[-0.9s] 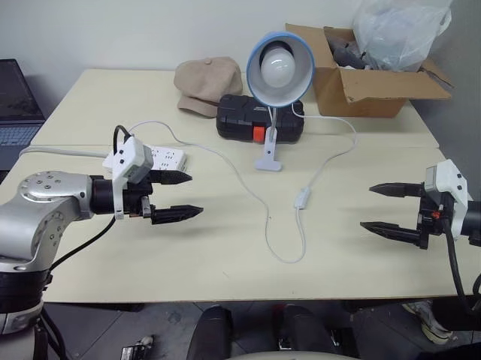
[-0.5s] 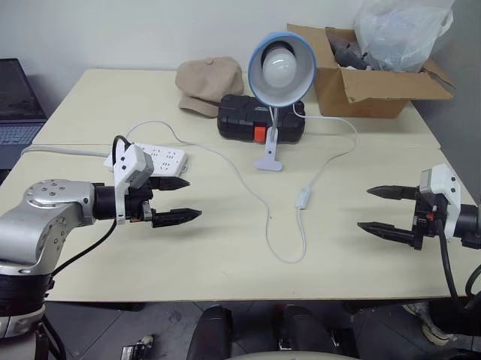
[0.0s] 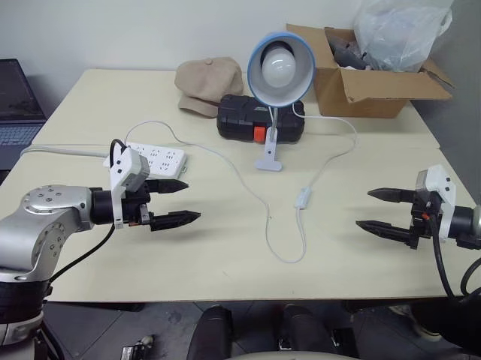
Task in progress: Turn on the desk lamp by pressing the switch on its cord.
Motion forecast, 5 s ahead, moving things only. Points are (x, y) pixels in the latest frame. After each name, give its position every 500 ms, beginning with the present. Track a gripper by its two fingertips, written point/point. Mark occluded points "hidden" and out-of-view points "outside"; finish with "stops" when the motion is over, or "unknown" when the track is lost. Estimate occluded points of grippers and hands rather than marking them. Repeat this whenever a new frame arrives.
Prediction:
white inline cord switch: (302, 198) (301, 197) (300, 197) (300, 196) (297, 196) (296, 195) (292, 185) (285, 169) (277, 166) (274, 170) (272, 172)
left gripper: (189, 186)/(201, 214) (202, 189)/(212, 219) (215, 193)/(222, 224) (225, 196)/(231, 227) (225, 196)/(231, 227) (227, 195)/(234, 226) (235, 190)/(242, 216) (245, 181)/(253, 199) (254, 175)/(259, 187) (258, 176)/(259, 188) (261, 172)/(265, 183)
right gripper: (367, 193)/(356, 222) (338, 189)/(333, 210) (309, 186)/(311, 198) (286, 184)/(293, 189) (287, 184)/(293, 188) (289, 184)/(293, 187) (287, 173)/(290, 176) (281, 154)/(284, 158) (273, 149)/(277, 154) (268, 150)/(272, 156) (266, 152)/(270, 158)

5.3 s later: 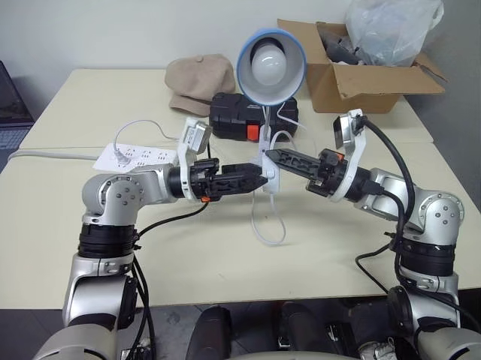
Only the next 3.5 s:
white inline cord switch: (271, 173) (270, 174) (270, 174) (269, 174) (269, 174) (276, 174) (282, 185) (285, 192)
left gripper: (263, 170)/(268, 180) (268, 171)/(274, 177) (272, 174)/(278, 177) (271, 177)/(277, 181) (271, 179)/(277, 184) (259, 179)/(261, 195) (234, 180)/(238, 208) (221, 182)/(229, 216)
right gripper: (265, 152)/(268, 158) (264, 153)/(268, 159) (264, 153)/(268, 159) (263, 153)/(267, 159) (262, 152)/(267, 158) (270, 154)/(274, 160) (276, 170)/(280, 175) (277, 180)/(282, 185)

